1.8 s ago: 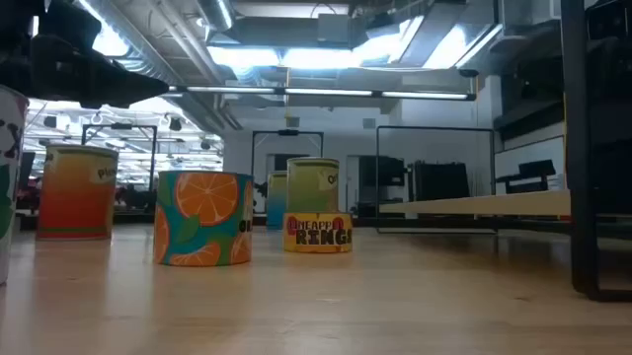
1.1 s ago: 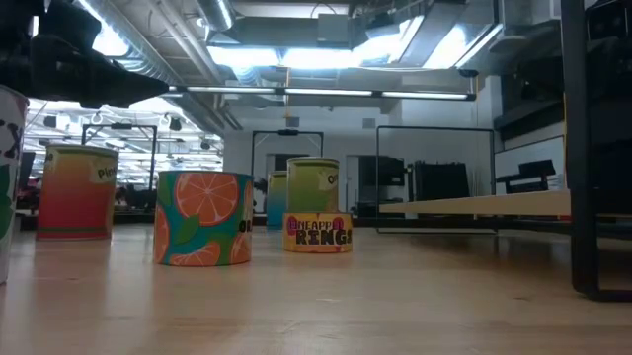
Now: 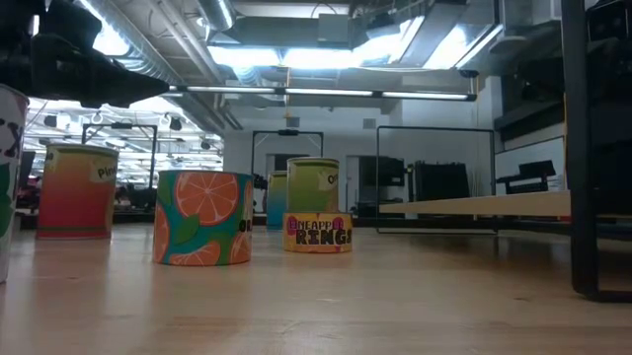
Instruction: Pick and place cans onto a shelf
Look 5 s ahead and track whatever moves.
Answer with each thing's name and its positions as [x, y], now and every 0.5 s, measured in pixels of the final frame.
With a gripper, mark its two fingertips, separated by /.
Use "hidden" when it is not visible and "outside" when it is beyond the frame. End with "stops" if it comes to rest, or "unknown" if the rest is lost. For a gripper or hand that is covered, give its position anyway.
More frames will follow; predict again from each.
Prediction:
tall green oranges can: [313, 196] [313, 196] [313, 196] [313, 196] [313, 196] [313, 196] [313, 196] [312, 196] [314, 196] [321, 192] [355, 165]
robot's right gripper: [524, 69]/[517, 70] [524, 66]/[517, 71] [528, 49]/[507, 68] outside/[511, 2] outside outside/[367, 12] [336, 88]/[325, 92] [324, 154]/[317, 153] [322, 167]/[317, 166] [320, 166]/[319, 166] [337, 98]/[337, 98]

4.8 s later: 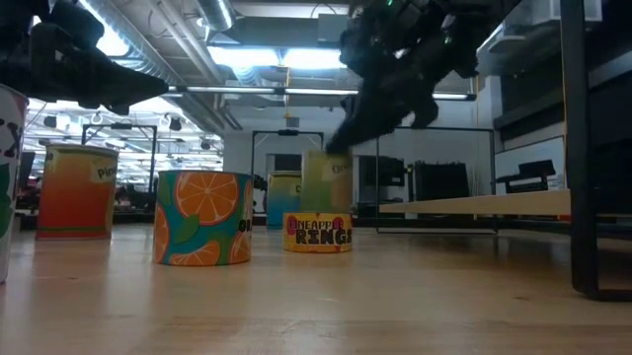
tall green oranges can: [327, 188] [397, 130] [461, 94] [492, 139] [483, 162] [481, 168] [479, 175] stops
robot's right gripper: [326, 144]/[326, 144] [380, 33]/[380, 34] [476, 52]/[476, 52] [486, 109]/[486, 109] [472, 129]/[472, 129] [473, 134]/[473, 134] [471, 142]/[471, 142] [470, 141]/[470, 141] [470, 142]/[470, 141] [462, 117]/[460, 121] [440, 50]/[433, 63]

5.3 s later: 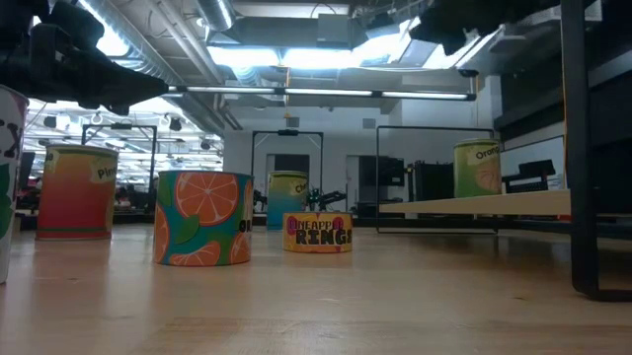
short teal can with orange slices: [202, 218] [202, 218] [202, 218] [202, 218] [203, 218] [203, 219] [209, 209] [222, 186] [266, 125] [351, 33] [408, 58]
robot's right gripper: [420, 18]/[408, 33] [367, 17]/[351, 29] [314, 65]/[290, 69] [291, 127]/[264, 119] [270, 173]/[241, 159] [259, 184]/[229, 167] [250, 206]/[230, 194] [244, 199]/[241, 197] [277, 85]/[275, 85] outside [420, 53]/[419, 54]

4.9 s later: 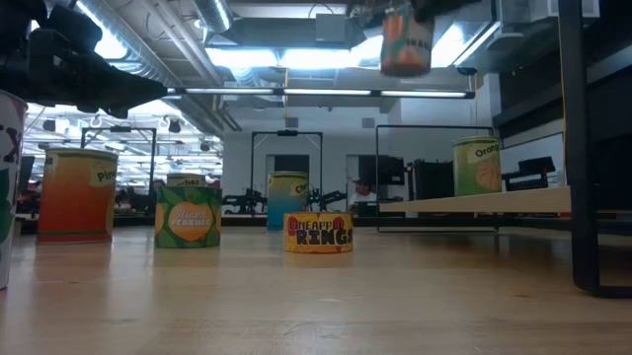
short teal can with orange slices: [407, 44] [413, 113] [418, 161] [417, 174] [415, 181] stops
robot's left gripper: [166, 89]/[163, 86] [166, 89]/[163, 86] [166, 89]/[163, 86] [166, 89]/[163, 86] [166, 89]/[163, 86] [166, 89]/[163, 86] [166, 89]/[163, 86] [166, 89]/[163, 86] [166, 89]/[163, 86] [166, 89]/[163, 86] [169, 68]/[167, 65]
robot's right gripper: [420, 27]/[419, 27] [415, 124]/[414, 124] [416, 146]/[415, 146] [417, 156]/[417, 156] [413, 170]/[412, 170] [415, 170]/[415, 170] [416, 170]/[415, 170] [416, 170]/[414, 169] [418, 171]/[413, 169] [418, 162]/[410, 161] [406, 108]/[399, 111]

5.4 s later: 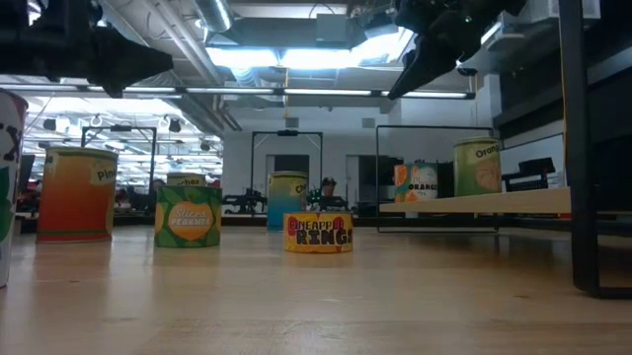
tall pale peaches can: [186, 201] [186, 201] [186, 201] [186, 201] [186, 201] [188, 201] [190, 200] [204, 189] [237, 163] [300, 66] [322, 138]
robot's left gripper: [175, 63]/[174, 59] [193, 82]/[195, 81] [192, 136]/[193, 136] [188, 162]/[189, 163] [188, 173]/[189, 175] [188, 176]/[188, 176] [191, 175]/[191, 175] [206, 166]/[206, 166] [235, 117]/[235, 117] [289, 20]/[289, 20] [322, 103]/[322, 103]

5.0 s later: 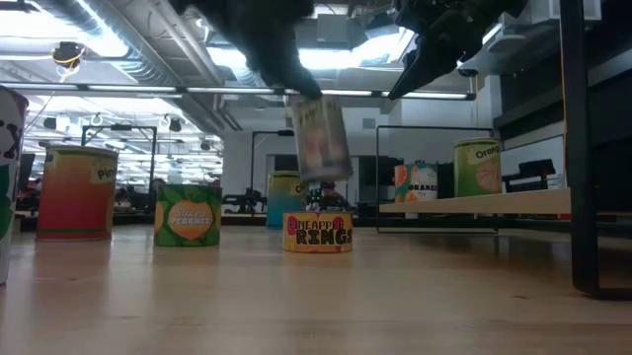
tall pale peaches can: [322, 138] [318, 179] [317, 192] [318, 197] stops
robot's left gripper: [322, 103]/[322, 103] [324, 149]/[324, 149] [322, 155]/[322, 155] [325, 166]/[325, 166] [328, 164]/[329, 165] [330, 143]/[332, 143] [295, 45]/[295, 40] [244, 69]/[242, 64] [230, 115]/[228, 111] [234, 106]/[232, 101] [235, 106]/[233, 101]
robot's right gripper: [396, 94]/[390, 98] [396, 94]/[390, 98] [396, 94]/[390, 98] [396, 92]/[390, 96] [396, 91]/[389, 96] [393, 88]/[387, 93] [370, 36]/[361, 46] [328, 54]/[321, 63] [308, 135]/[303, 137] [310, 147]/[308, 147] [309, 173]/[308, 170]

